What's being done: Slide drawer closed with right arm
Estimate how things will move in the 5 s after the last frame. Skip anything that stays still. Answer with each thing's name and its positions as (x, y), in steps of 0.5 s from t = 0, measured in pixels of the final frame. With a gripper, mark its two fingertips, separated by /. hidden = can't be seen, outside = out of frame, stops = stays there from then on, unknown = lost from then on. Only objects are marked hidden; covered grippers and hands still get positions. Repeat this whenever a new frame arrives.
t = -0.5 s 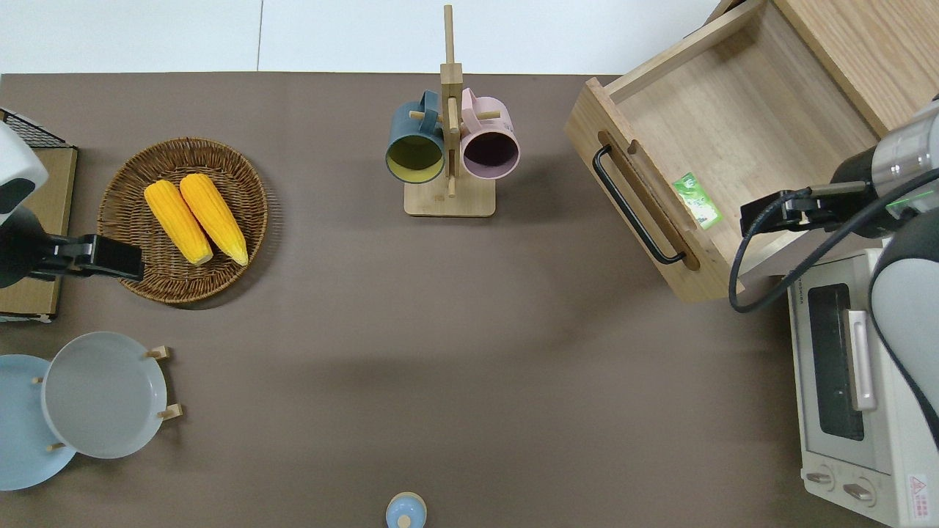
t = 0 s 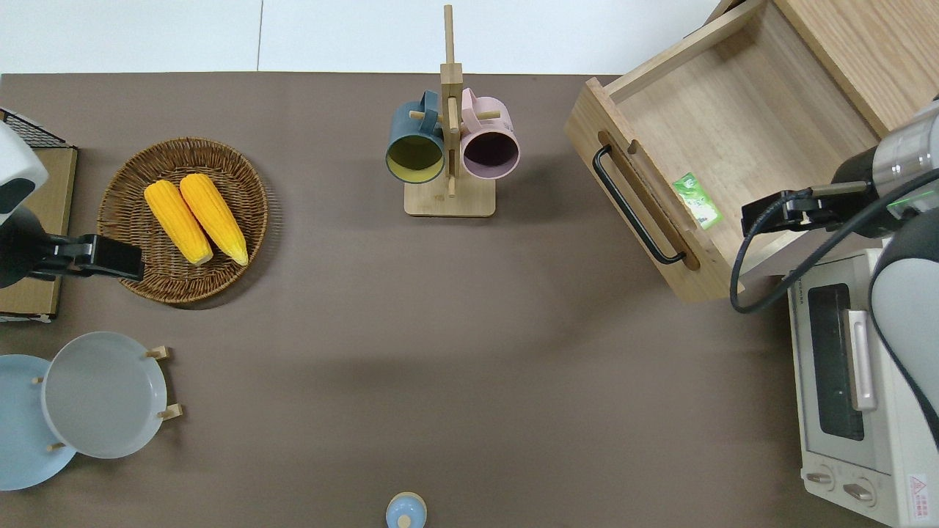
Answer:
wooden drawer with black handle: (728, 150) (728, 150) (728, 150) (728, 150) (728, 150) (728, 150) (728, 150) (732, 147) (752, 135) (772, 123) (800, 106)
right gripper: (742, 210)/(745, 232) (756, 208)/(760, 230) (770, 207)/(775, 229) (713, 220)/(716, 242) (661, 231)/(663, 253) (645, 227)/(650, 247) (629, 222)/(637, 241) (622, 214)/(632, 232) (648, 191)/(659, 208) (675, 168)/(685, 185) (709, 144)/(719, 161)

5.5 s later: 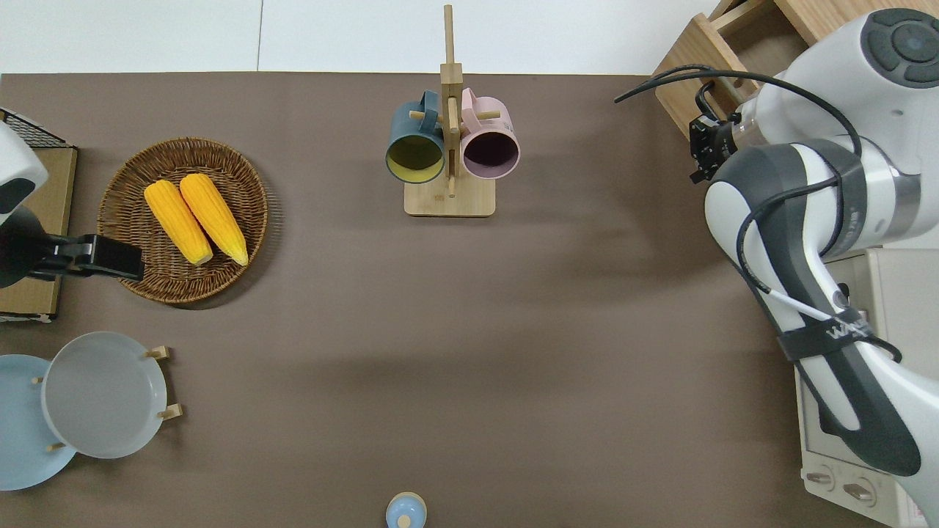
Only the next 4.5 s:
wooden drawer with black handle: (833, 87) (851, 76) (879, 59) stops
right gripper: (745, 126)/(756, 144) (766, 118)/(776, 136) (802, 107)/(812, 125) (806, 106)/(817, 123) (777, 108)/(787, 126) (691, 141)/(699, 159) (669, 188)/(674, 207) (677, 228)/(679, 249) (686, 235)/(688, 257) (673, 233)/(676, 255)

